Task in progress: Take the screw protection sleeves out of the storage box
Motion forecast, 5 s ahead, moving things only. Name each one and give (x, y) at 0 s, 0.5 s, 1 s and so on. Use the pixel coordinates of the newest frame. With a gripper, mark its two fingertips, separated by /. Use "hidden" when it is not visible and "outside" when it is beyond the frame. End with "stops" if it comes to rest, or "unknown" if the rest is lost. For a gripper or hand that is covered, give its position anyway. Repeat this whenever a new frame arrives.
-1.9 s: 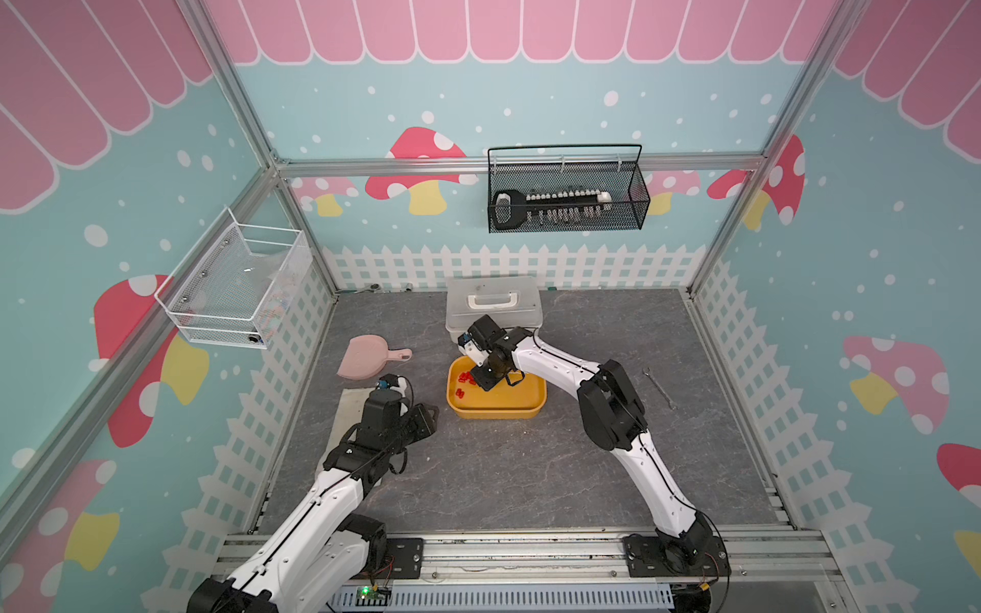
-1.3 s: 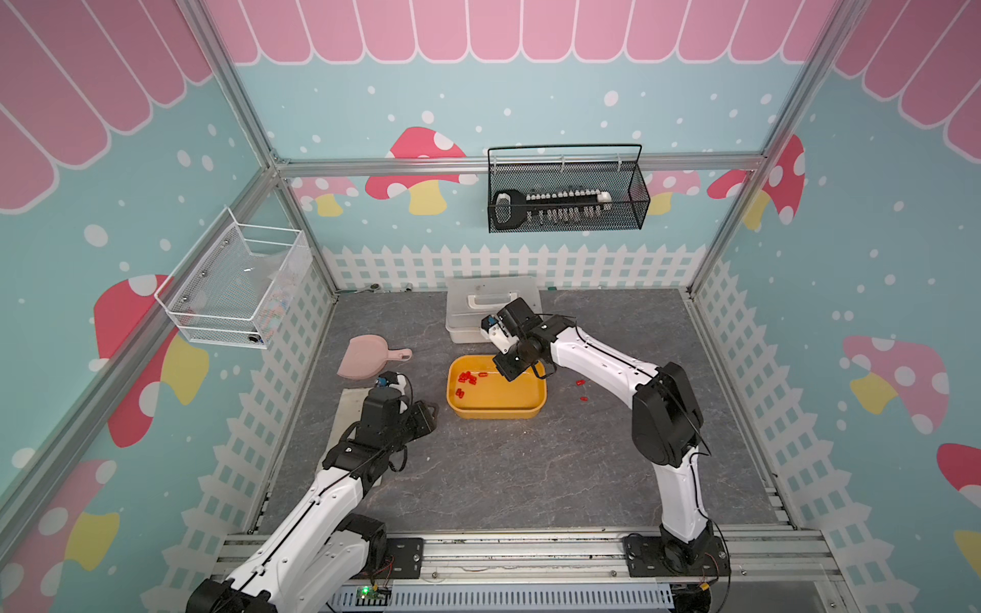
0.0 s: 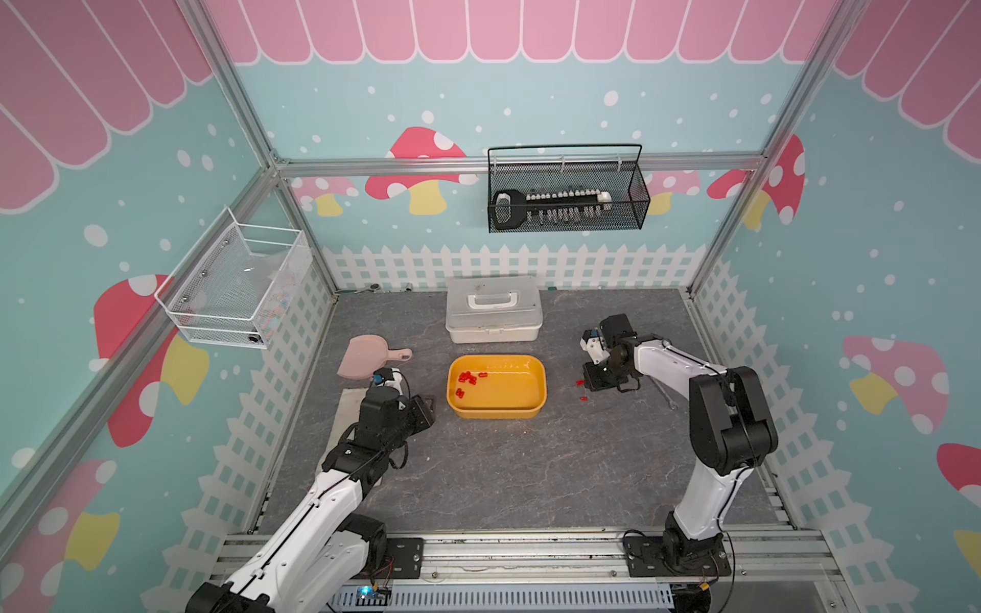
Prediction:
robot's right gripper: (586, 385)/(590, 384) (582, 390)/(587, 389) (580, 390)/(589, 389) (574, 364)/(585, 361) (501, 373)/(509, 363) (484, 371)/(489, 361) (481, 377)/(485, 368) stops

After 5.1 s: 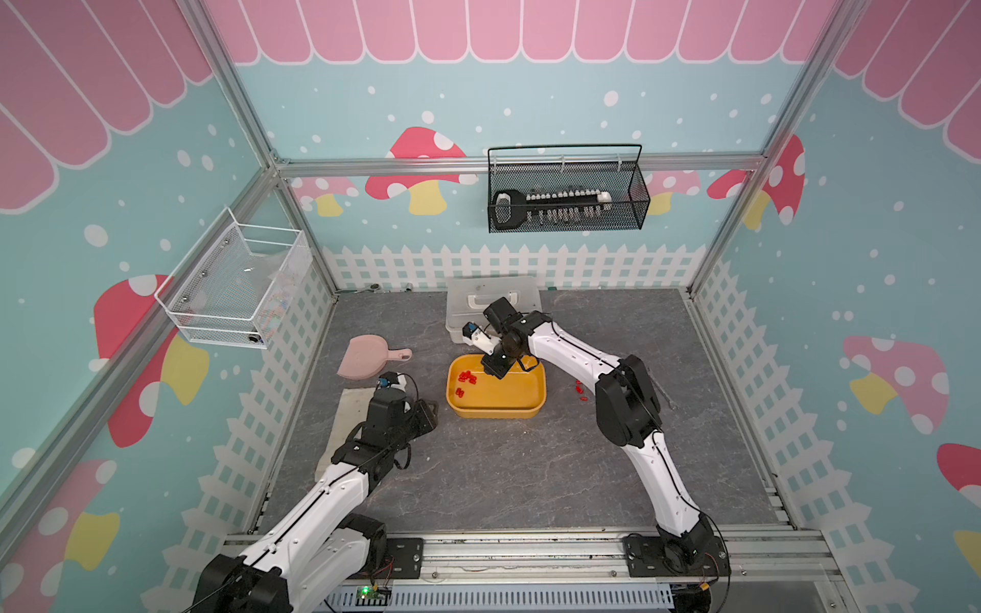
robot's left gripper: (423, 411)/(437, 404) (422, 410)/(436, 403) (429, 411)/(442, 405) (429, 417)/(441, 410) stops
robot's right gripper: (487, 371)/(490, 368) (510, 358)/(513, 356) (553, 360)/(557, 360) (588, 360)/(591, 362) (592, 378)/(596, 379) (592, 384)/(596, 385) (589, 385)/(593, 386) (587, 390)/(592, 390) (586, 388)/(594, 389) (585, 372)/(595, 371) (550, 379)/(560, 371)

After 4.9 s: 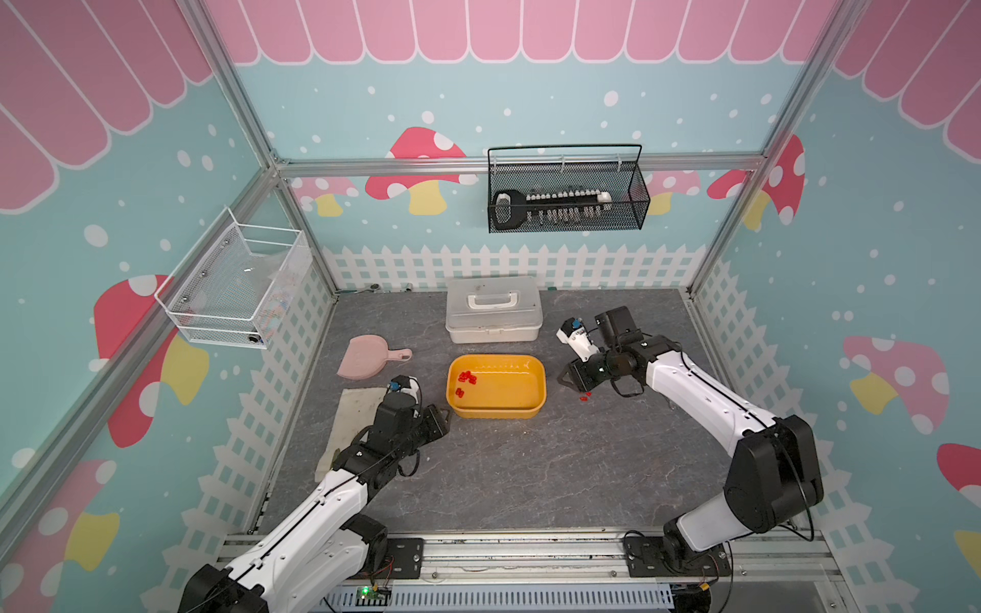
robot's left gripper: (438, 416)/(451, 410) (426, 418)/(440, 412) (433, 397)/(445, 391) (442, 383)/(453, 377) (441, 380)/(453, 374) (442, 381)/(453, 374) (442, 381)/(453, 375) (440, 379)/(451, 372) (435, 380)/(446, 374) (430, 392)/(442, 386) (435, 399)/(448, 393)
robot's right gripper: (559, 380)/(570, 373) (502, 375)/(511, 366) (488, 365)/(496, 358) (474, 371)/(480, 365) (475, 374)/(480, 369) (475, 377)/(480, 373) (476, 376)/(478, 374) (478, 375)/(480, 374) (484, 369)/(486, 367) (514, 377)/(516, 375) (565, 366)/(568, 365)

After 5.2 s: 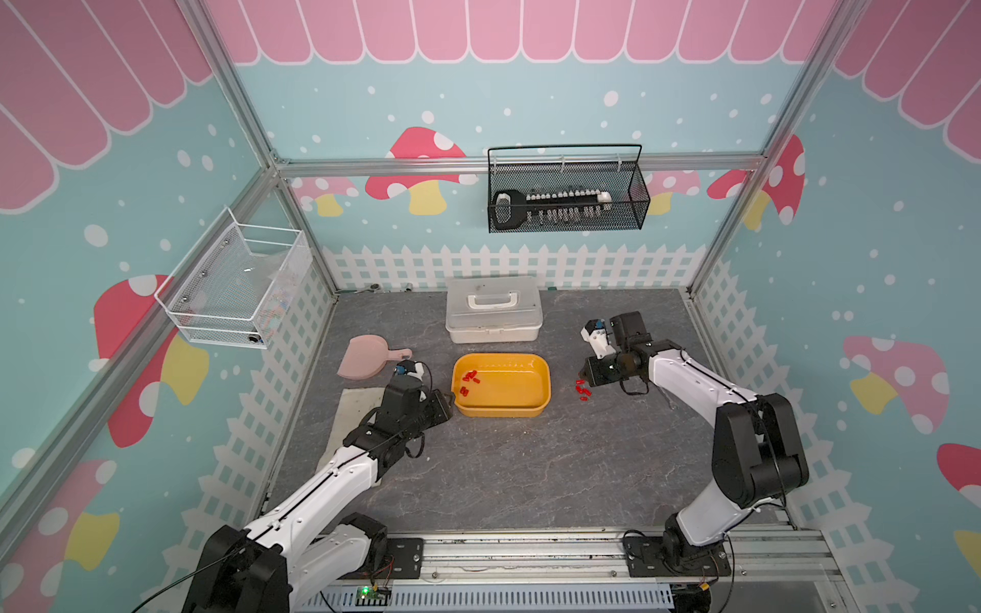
robot's right gripper: (580, 375)/(583, 375) (591, 383)/(594, 382) (590, 384)/(593, 384) (588, 383)/(592, 383) (587, 383)/(592, 383) (585, 385)/(592, 384) (584, 377)/(593, 376) (586, 366)/(597, 364) (579, 369)/(589, 367) (537, 375)/(546, 369) (497, 366)/(505, 361)

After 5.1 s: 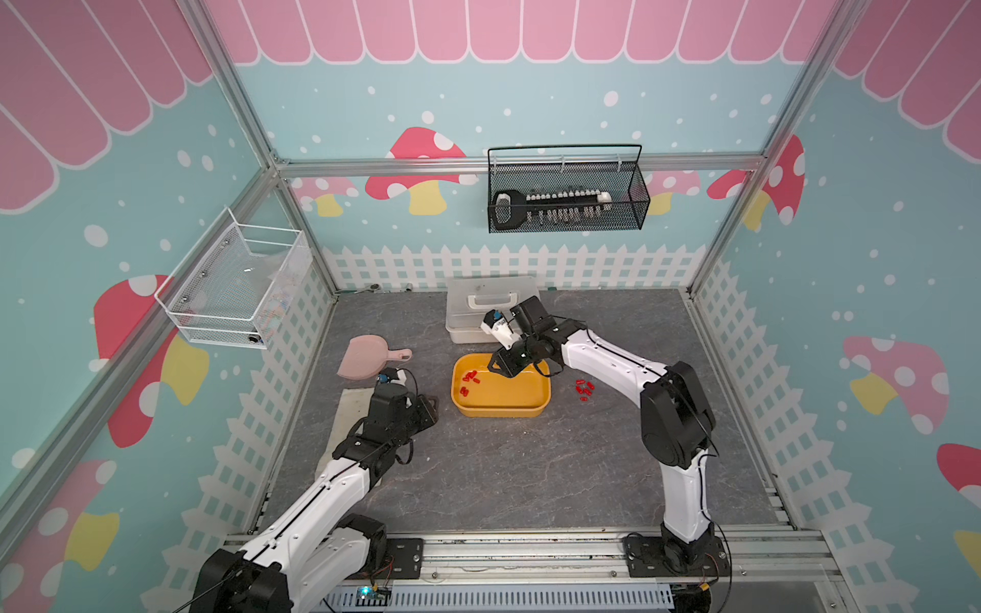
robot's left gripper: (425, 406)/(437, 399) (429, 408)/(443, 400) (431, 408)/(445, 400) (430, 410)/(445, 402) (428, 409)/(443, 402) (429, 408)/(443, 401) (426, 404)/(441, 397) (439, 403)/(454, 397) (449, 404)/(465, 398) stops
robot's right gripper: (490, 368)/(497, 362) (482, 374)/(489, 369) (474, 379)/(480, 373) (474, 382)/(480, 377) (475, 380)/(478, 378) (476, 373)/(478, 371) (500, 364)/(503, 362) (560, 361)/(563, 360) (584, 381)/(587, 381) (593, 386)/(597, 385) (593, 394)/(597, 393)

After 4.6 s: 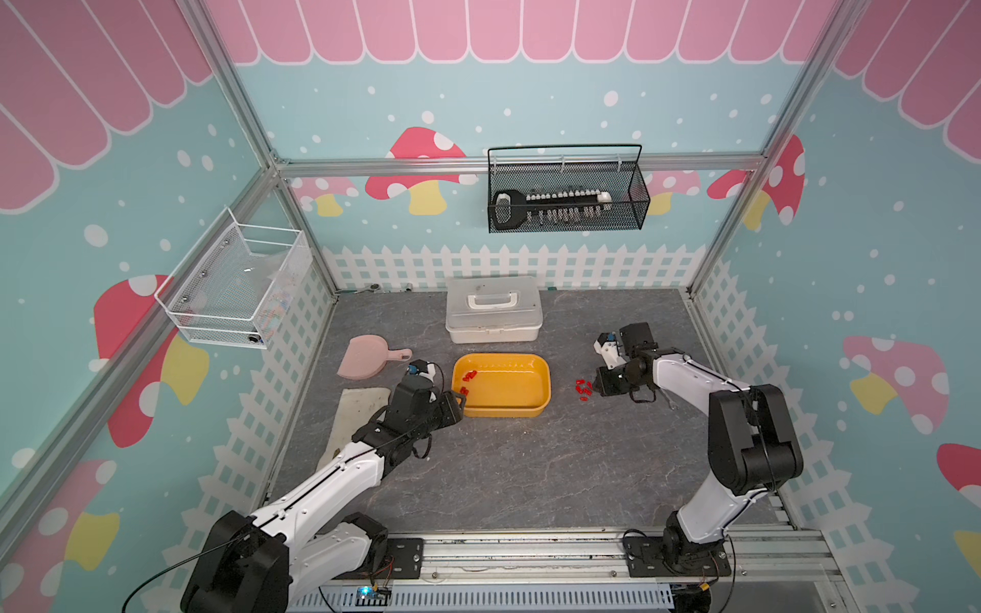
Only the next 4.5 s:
robot's left gripper: (448, 403)/(465, 398) (447, 402)/(464, 397) (447, 402)/(464, 397) (446, 396)/(463, 392) (442, 386)/(460, 383) (438, 386)/(456, 382) (448, 384)/(459, 382) (454, 381)/(455, 381) (449, 381)/(450, 381) (452, 394)/(453, 394)
robot's right gripper: (594, 388)/(598, 387) (593, 394)/(597, 394) (592, 396)/(598, 395) (589, 379)/(599, 378) (577, 374)/(585, 371) (545, 382)/(553, 377) (548, 384)/(555, 380) (549, 385)/(555, 381) (557, 405)/(564, 402) (558, 404)/(565, 400)

